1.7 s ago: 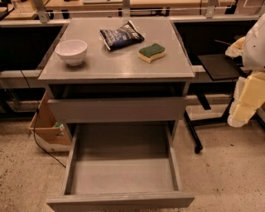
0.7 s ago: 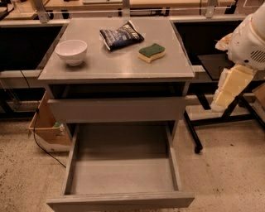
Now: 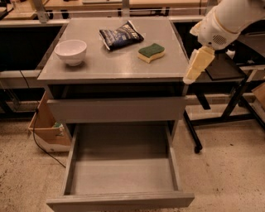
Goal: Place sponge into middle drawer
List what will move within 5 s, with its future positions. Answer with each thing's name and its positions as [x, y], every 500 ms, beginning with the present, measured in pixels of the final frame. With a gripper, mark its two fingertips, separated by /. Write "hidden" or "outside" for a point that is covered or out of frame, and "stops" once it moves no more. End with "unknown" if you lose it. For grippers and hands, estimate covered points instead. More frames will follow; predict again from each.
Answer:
green and yellow sponge: [152, 53] [152, 53] [152, 53] [152, 53] [152, 53] [152, 53] [151, 53] [151, 52] [152, 51] [160, 48] [163, 56]
robot gripper: [187, 82]/[191, 32] [179, 73]/[183, 29] [173, 70]/[178, 30] [165, 69]/[174, 33] [154, 65]/[168, 36] [147, 64]/[163, 39] [145, 63]/[157, 43] [146, 61]/[153, 46] [149, 60]/[154, 45] [157, 58]/[161, 42] [161, 68]/[164, 49]

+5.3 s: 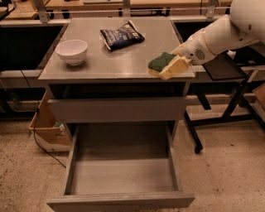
green and yellow sponge: [163, 65] [161, 66] [160, 72] [161, 85] [162, 108] [162, 124] [159, 130] [155, 135] [150, 141] [149, 144] [145, 153]
robot gripper: [162, 77]/[164, 57] [161, 78]/[163, 58] [160, 85]/[161, 64] [162, 98]/[162, 76] [164, 121]/[163, 97] [164, 139]/[163, 113] [162, 144]/[160, 118] [156, 149]/[155, 124] [152, 155]/[150, 131] [151, 158]/[149, 134] [146, 166]/[145, 143]

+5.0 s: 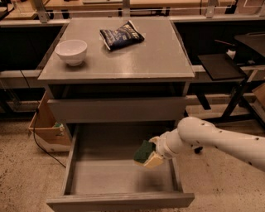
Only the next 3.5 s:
green and yellow sponge: [145, 153] [140, 157] [137, 160] [136, 163] [136, 164] [135, 166] stops
robot gripper: [146, 166]/[145, 143] [141, 169]/[140, 148] [138, 171]/[138, 151] [137, 174]/[137, 154] [137, 175]/[137, 155] [136, 179]/[137, 156] [137, 183]/[141, 149] [146, 183]/[149, 145]

